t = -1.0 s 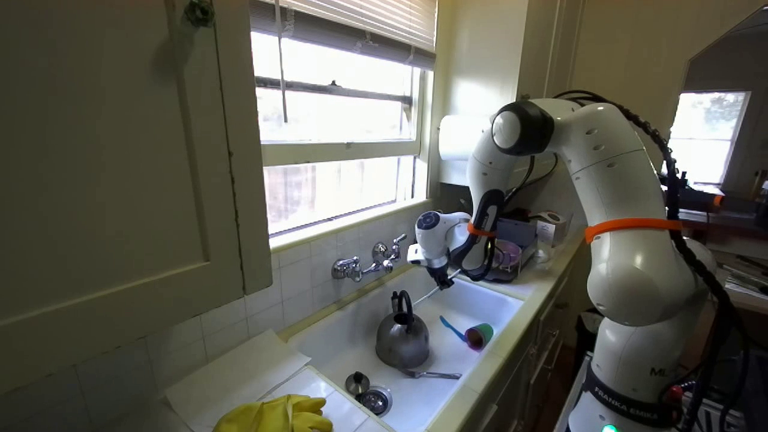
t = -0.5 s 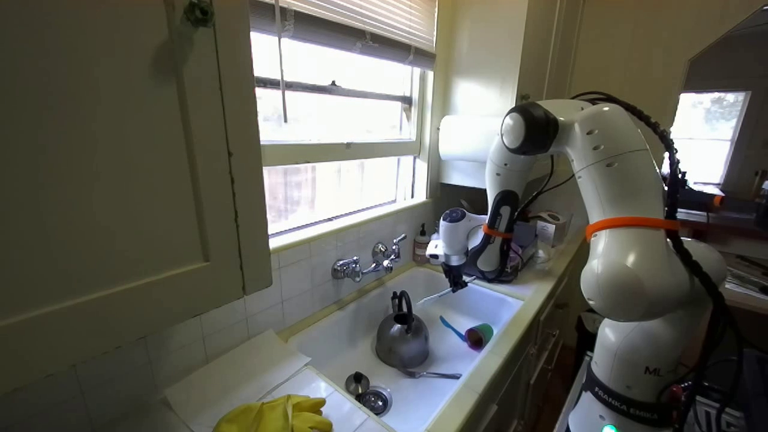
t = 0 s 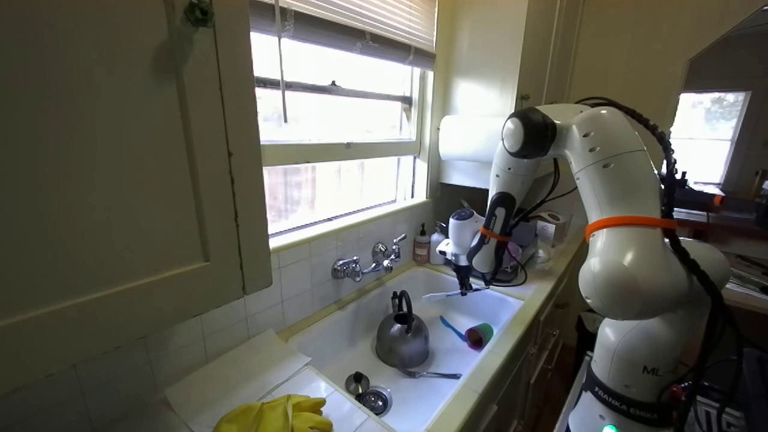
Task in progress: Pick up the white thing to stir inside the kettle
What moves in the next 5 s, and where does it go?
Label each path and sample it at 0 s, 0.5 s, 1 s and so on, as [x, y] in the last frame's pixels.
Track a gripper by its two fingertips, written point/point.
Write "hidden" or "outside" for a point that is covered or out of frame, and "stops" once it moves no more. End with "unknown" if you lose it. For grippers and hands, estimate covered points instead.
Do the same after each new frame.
white long-handled utensil: [455, 293] [456, 300] [454, 307] [453, 311] [457, 325] stops
gripper: [463, 293]/[463, 295] [463, 301]/[464, 303] [462, 309]/[462, 311] [459, 315]/[459, 316] [458, 312]/[457, 318] [459, 305]/[455, 318] [457, 295]/[451, 308] [456, 287]/[449, 300] [455, 286]/[449, 299] [446, 284]/[443, 299] [435, 281]/[432, 297]

